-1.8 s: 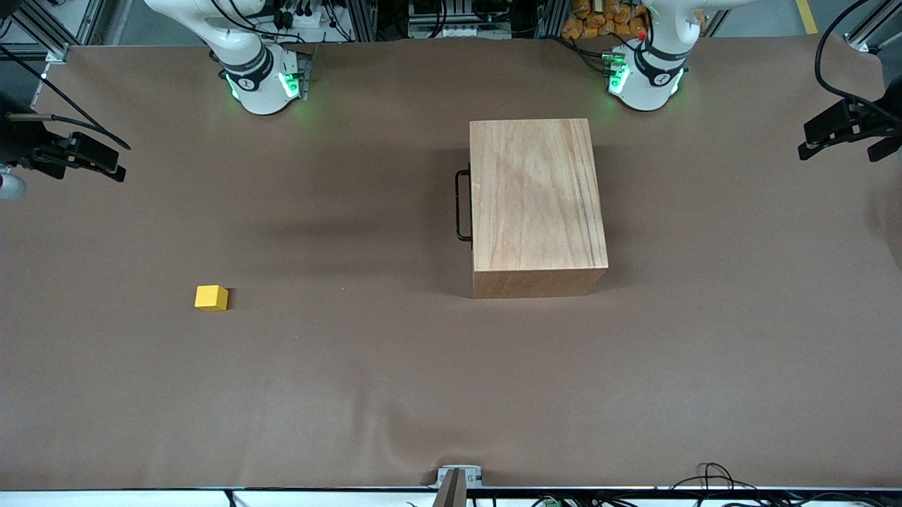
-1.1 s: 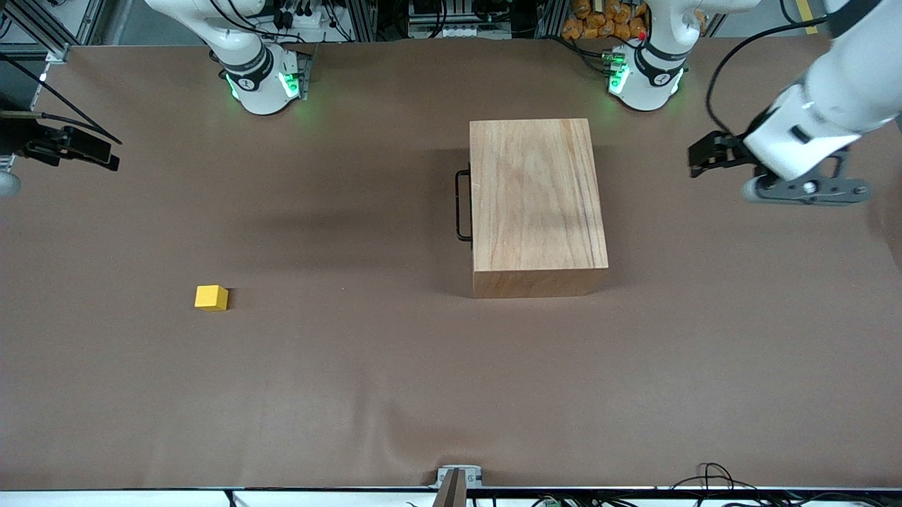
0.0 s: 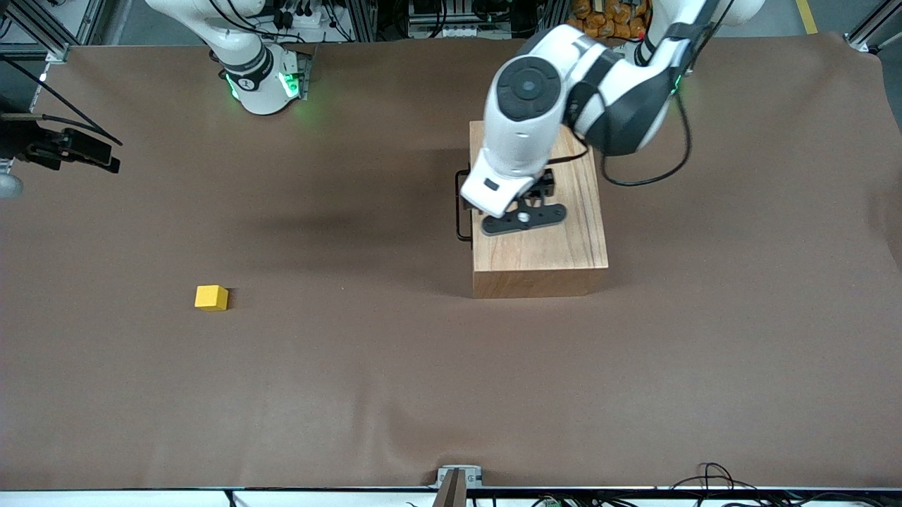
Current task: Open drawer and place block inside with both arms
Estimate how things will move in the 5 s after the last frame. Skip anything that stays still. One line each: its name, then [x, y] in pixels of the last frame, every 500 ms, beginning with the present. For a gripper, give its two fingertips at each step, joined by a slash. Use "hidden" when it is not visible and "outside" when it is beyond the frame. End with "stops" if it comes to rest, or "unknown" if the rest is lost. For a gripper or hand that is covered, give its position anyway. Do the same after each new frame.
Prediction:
wooden drawer with black handle: [524, 206] [524, 206] [524, 206] [524, 206] [524, 206] [524, 206] [524, 206] [519, 206] [510, 206] [499, 206] [486, 206]
robot's left gripper: [480, 209]/[528, 201] [425, 209]/[467, 198] [412, 206]/[452, 195] [412, 210]/[451, 201] [420, 209]/[459, 203] [421, 211]/[460, 205] [420, 214]/[458, 208] [413, 217]/[452, 212] [402, 218]/[441, 215] [393, 213]/[432, 212] [380, 207]/[419, 208]
robot's right gripper: [62, 164]/[116, 167] [66, 166]/[119, 168] [68, 166]/[122, 168] [67, 167]/[121, 168] [65, 171]/[119, 173] [68, 177]/[121, 177] [66, 176]/[119, 174] [64, 174]/[117, 173] [67, 174]/[119, 172] [73, 167]/[125, 165] [87, 176]/[137, 174]

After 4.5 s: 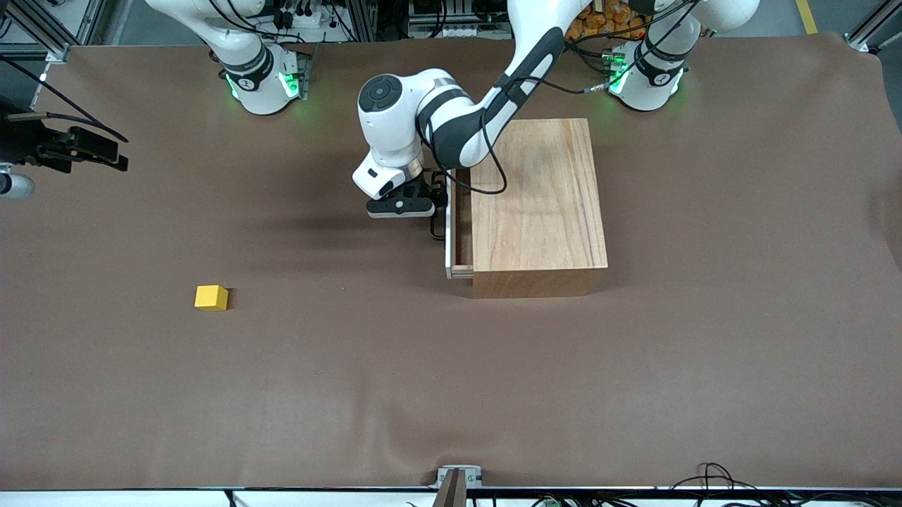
yellow block: [211, 297] [211, 297] [211, 297] [211, 297] [211, 297] [211, 297] [211, 297] [211, 298] [203, 302] [209, 283] [256, 256]
wooden drawer with black handle: [499, 206] [486, 206] [479, 206] [472, 206] [467, 206] [461, 206] stops
robot's left gripper: [393, 213]/[432, 212] [380, 207]/[419, 208] [371, 207]/[410, 210] [366, 204]/[405, 208] [358, 203]/[397, 208] [346, 199]/[385, 206] [342, 194]/[382, 202] [361, 196]/[408, 201] [422, 214]/[474, 218] [504, 235]/[558, 239] [600, 234]/[658, 243]
robot's right gripper: [73, 167]/[125, 165] [86, 175]/[136, 173] [124, 229]/[168, 229] [133, 258]/[174, 259] [147, 297]/[185, 298] [174, 309]/[210, 309] [185, 303]/[220, 303] [193, 296]/[226, 296] [197, 300]/[218, 300] [169, 288]/[193, 286] [246, 260]/[271, 253]

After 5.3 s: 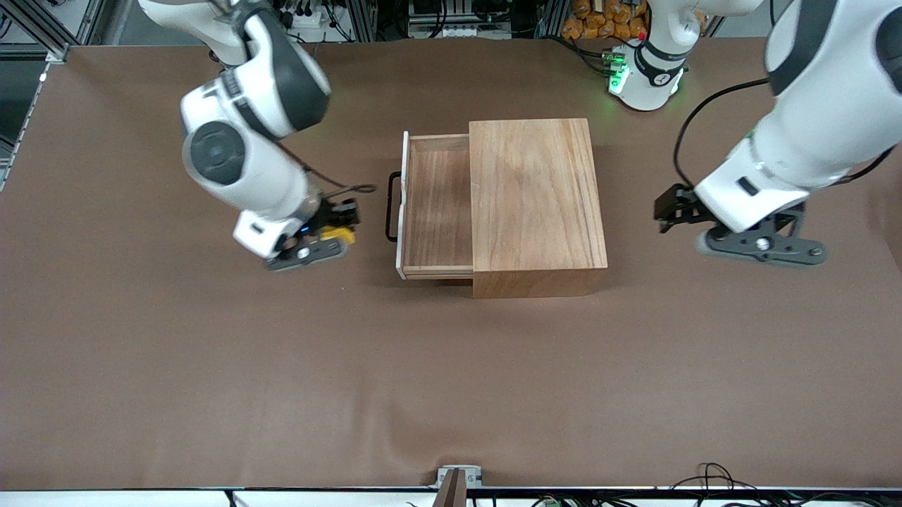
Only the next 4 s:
yellow block: [337, 232] [386, 226] [430, 220] [444, 217] stops
robot's left gripper: [666, 227]/[727, 235] [721, 178]/[783, 182] [731, 149]/[789, 150] [768, 157]/[828, 159] [778, 174]/[840, 176] [778, 178]/[841, 181] [780, 178]/[842, 181] [786, 179]/[848, 179] [792, 180]/[854, 179]
robot's right gripper: [327, 232]/[353, 226] [396, 212]/[421, 208] [414, 220]/[438, 216] [430, 217]/[455, 213] [414, 221]/[455, 217] [299, 226]/[347, 219] [158, 226]/[207, 217] [86, 168]/[140, 162] [76, 151]/[130, 145]

